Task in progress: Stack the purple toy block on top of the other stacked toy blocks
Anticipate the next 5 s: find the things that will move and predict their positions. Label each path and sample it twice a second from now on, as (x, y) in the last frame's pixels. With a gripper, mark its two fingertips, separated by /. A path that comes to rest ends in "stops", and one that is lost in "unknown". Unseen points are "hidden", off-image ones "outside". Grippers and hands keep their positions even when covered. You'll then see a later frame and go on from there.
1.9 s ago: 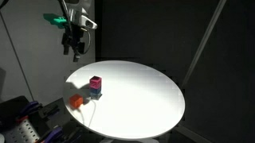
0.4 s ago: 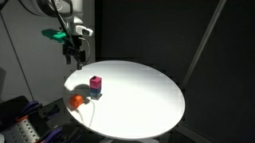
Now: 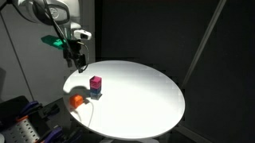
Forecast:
gripper: (80, 73)/(71, 68) (82, 78)/(72, 73) (82, 85)/(72, 80) (79, 90)/(70, 84) (79, 91)/(70, 85) (79, 92)/(70, 86) (81, 94)/(72, 88) (82, 97)/(72, 92) (82, 100)/(73, 94) (82, 101)/(74, 96) (81, 102)/(75, 98)

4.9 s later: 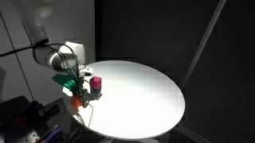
orange toy block: (76, 102) (76, 100) (76, 99) (75, 96) (74, 92) (73, 89) (73, 85) (76, 80) (82, 77) (85, 75) (88, 74)
gripper: (81, 102)/(75, 98) (80, 102)/(75, 99) (79, 100)/(74, 97) (79, 96)/(74, 93) (78, 92)/(72, 89) (77, 89)/(71, 86) (77, 85)/(71, 82) (80, 80)/(74, 77) (86, 76)/(81, 74) (91, 73)/(85, 71) (92, 74)/(85, 72)

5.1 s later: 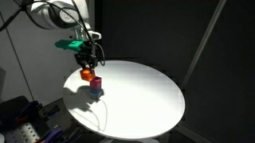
orange toy block: (88, 74) (88, 75) (88, 75) (89, 74) (90, 72) (92, 70) (93, 69) (95, 69) (95, 69) (95, 71) (96, 71)
gripper: (92, 74)/(85, 72) (92, 75)/(86, 73) (93, 75)/(86, 73) (93, 74)/(86, 73) (94, 72)/(87, 70) (97, 69)/(90, 67) (99, 67)/(92, 66) (100, 68)/(92, 67) (100, 69)/(93, 67) stops

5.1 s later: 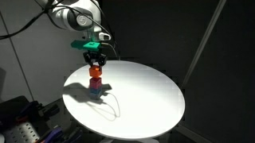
gripper: (100, 71)/(93, 69) (100, 72)/(93, 70) (99, 73)/(92, 72) (101, 73)/(90, 70) (102, 72)/(89, 69) (102, 69)/(89, 66) (100, 66)/(88, 62) (96, 62)/(83, 59) (90, 60)/(78, 57) (86, 60)/(75, 57) (81, 57)/(71, 54)

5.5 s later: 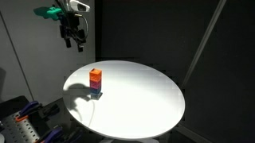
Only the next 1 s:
gripper: (80, 52)/(70, 48) (82, 45)/(71, 42) (82, 41)/(71, 37)

